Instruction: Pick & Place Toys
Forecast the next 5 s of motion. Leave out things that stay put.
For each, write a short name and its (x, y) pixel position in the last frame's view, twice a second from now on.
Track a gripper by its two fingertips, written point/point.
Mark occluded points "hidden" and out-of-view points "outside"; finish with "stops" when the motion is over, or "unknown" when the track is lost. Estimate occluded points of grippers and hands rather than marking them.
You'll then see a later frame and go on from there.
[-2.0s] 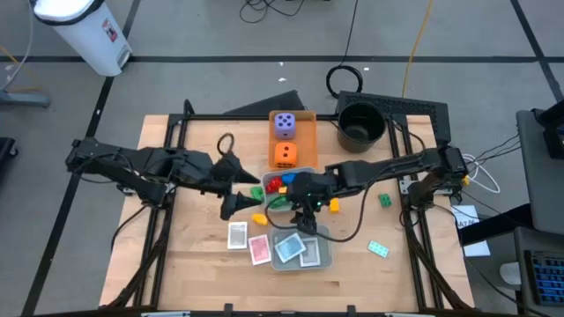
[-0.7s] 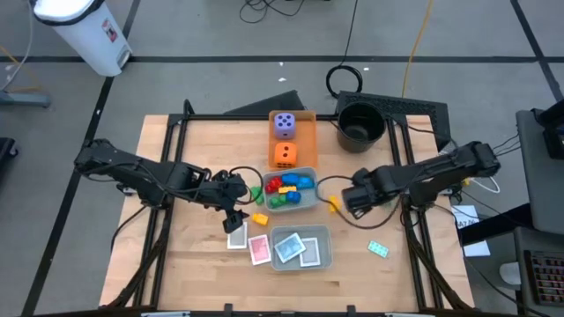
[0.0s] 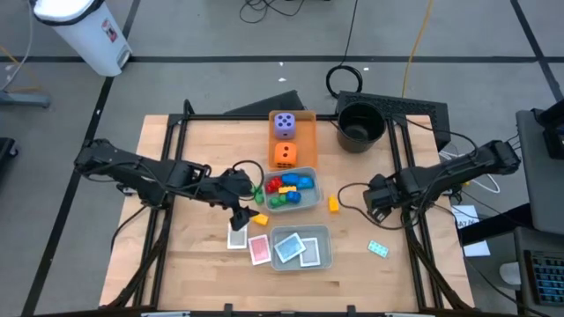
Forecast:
robot's left gripper: (253, 195)/(260, 213) (258, 190)/(266, 207) (259, 190)/(267, 206) (260, 190)/(268, 206) (260, 190)/(268, 206) (260, 190)/(268, 206) (260, 190)/(268, 206) (260, 190)/(268, 206) (260, 193)/(267, 211) stops
robot's right gripper: (384, 206)/(391, 199) (385, 203)/(389, 196) (388, 201)/(391, 194) (390, 201)/(393, 194) (390, 200)/(394, 193) (390, 200)/(393, 193) (383, 199)/(386, 193) (373, 192)/(377, 186) (373, 187)/(380, 184) (377, 193)/(384, 191) (371, 194)/(381, 190)

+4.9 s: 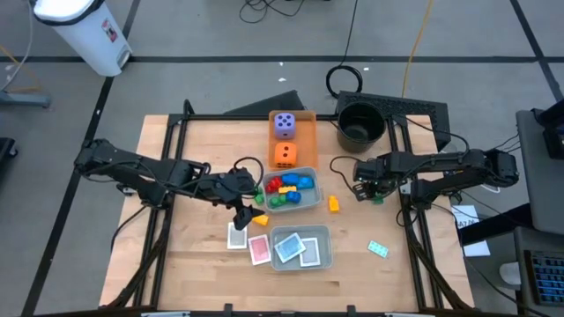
dark green toy brick: (377, 198) (377, 198) (377, 197) hidden hidden hidden hidden hidden (299, 185) (301, 188) hidden
robot's left gripper: (260, 194)/(265, 213) (260, 194)/(266, 213) (260, 194)/(266, 213) (260, 194)/(266, 213) (260, 194)/(266, 213) (260, 194)/(266, 213) (261, 194)/(267, 213) (274, 187)/(278, 206) (273, 169)/(271, 188) (267, 164)/(265, 183) (268, 165)/(266, 184)
robot's right gripper: (371, 193)/(380, 190) (374, 199)/(386, 195) (373, 200)/(385, 197) (367, 199)/(378, 196) (370, 199)/(380, 196) (367, 198)/(374, 197) (334, 182)/(340, 181) (309, 157)/(311, 154) (300, 184)/(303, 178) (302, 197)/(305, 190) (305, 198)/(306, 191)

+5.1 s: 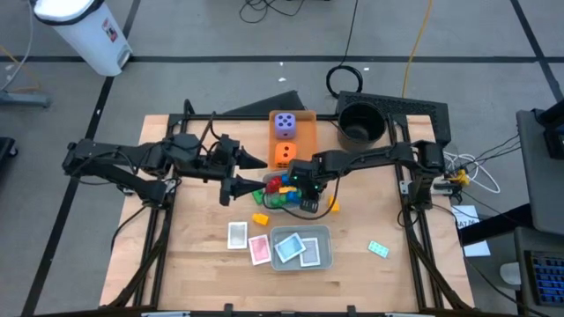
robot's left gripper: (268, 165)/(266, 185) (268, 166)/(266, 185) (268, 167)/(266, 185) (267, 168)/(266, 187) (266, 175)/(264, 194) (262, 179)/(262, 198) stops
robot's right gripper: (305, 198)/(307, 192) (305, 196)/(307, 189) (305, 197)/(307, 189) (296, 190)/(300, 181) (299, 174)/(305, 166) (329, 192)/(338, 185) (331, 207)/(341, 203) (330, 208)/(340, 205) (328, 202)/(338, 200) (329, 206)/(339, 203) (332, 206)/(341, 204)

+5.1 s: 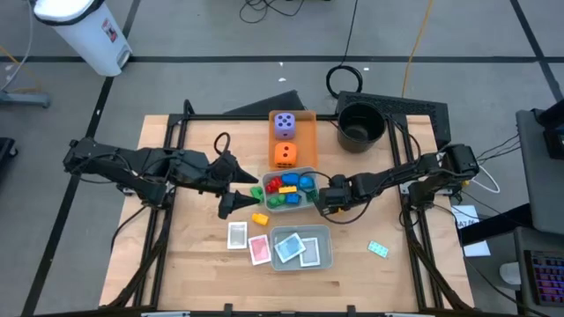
yellow toy brick: (338, 205) (331, 203) (321, 201) (307, 205) (293, 209) (292, 209) (293, 210) (293, 211) (298, 206) (302, 201) (307, 195)
robot's left gripper: (260, 182)/(261, 201) (259, 182)/(261, 201) (262, 182)/(262, 202) (286, 191)/(286, 210) (295, 194)/(295, 211) (294, 197)/(295, 210) (294, 202)/(294, 208) (295, 205)/(295, 210) (295, 205)/(295, 210) (294, 182)/(297, 186) (306, 190)/(310, 194)
robot's right gripper: (333, 206)/(340, 204) (335, 204)/(342, 202) (317, 204)/(320, 200) (299, 208)/(299, 202) (292, 213)/(292, 207) (292, 212)/(292, 206) (292, 214)/(292, 208) (293, 219)/(293, 211) (305, 223)/(304, 210) (328, 215)/(326, 201) (334, 210)/(336, 196)

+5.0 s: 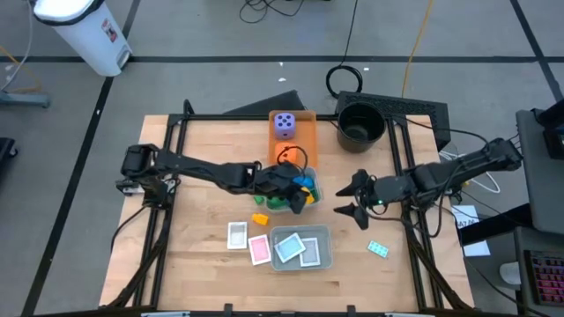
robot's left gripper: (306, 190)/(310, 194) (307, 186)/(310, 192) (308, 188)/(310, 193) (307, 189)/(309, 195) (306, 188)/(310, 195) (313, 180)/(320, 188) (314, 143)/(318, 150) (304, 146)/(303, 155) (299, 160)/(298, 170) (264, 164)/(262, 176) (272, 154)/(271, 165)
robot's right gripper: (334, 210)/(336, 196) (331, 208)/(334, 200) (330, 199)/(333, 191) stops

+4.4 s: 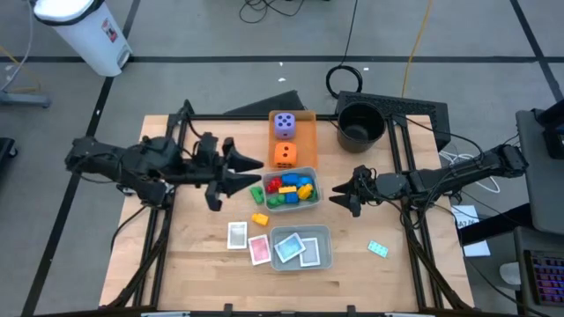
robot's left gripper: (266, 165)/(263, 178) (271, 151)/(270, 162) (271, 175)/(271, 185) (256, 193)/(258, 203) (248, 195)/(251, 205) (237, 202)/(244, 209) (224, 220)/(234, 224) (224, 226)/(239, 228) (223, 222)/(244, 223) (223, 228)/(244, 228) (227, 234)/(248, 235)
robot's right gripper: (329, 198)/(332, 190) (329, 198)/(332, 190) (328, 197)/(332, 191) (331, 172)/(329, 169) (337, 164)/(332, 159) (316, 192)/(318, 177) (315, 196)/(317, 182) (317, 205)/(318, 190) (320, 210)/(320, 196) stops

